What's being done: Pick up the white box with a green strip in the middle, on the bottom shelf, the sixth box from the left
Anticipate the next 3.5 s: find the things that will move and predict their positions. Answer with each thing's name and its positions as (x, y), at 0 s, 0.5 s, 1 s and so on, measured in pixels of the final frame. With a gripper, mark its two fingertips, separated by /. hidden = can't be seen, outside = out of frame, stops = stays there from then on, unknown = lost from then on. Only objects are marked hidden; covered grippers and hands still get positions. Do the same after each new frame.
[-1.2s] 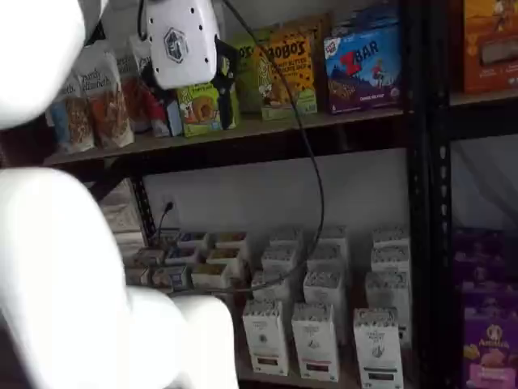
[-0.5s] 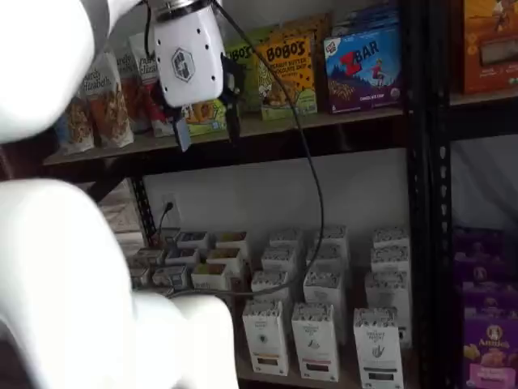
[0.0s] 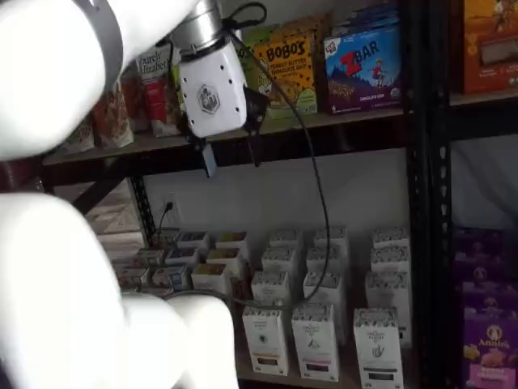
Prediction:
gripper: (213, 169)/(256, 159) (240, 191)/(282, 183) (257, 217)/(298, 212) (270, 244)/(309, 241) (279, 268)/(316, 265) (285, 289)/(321, 288) (297, 304)/(332, 303) (310, 316)/(344, 315)

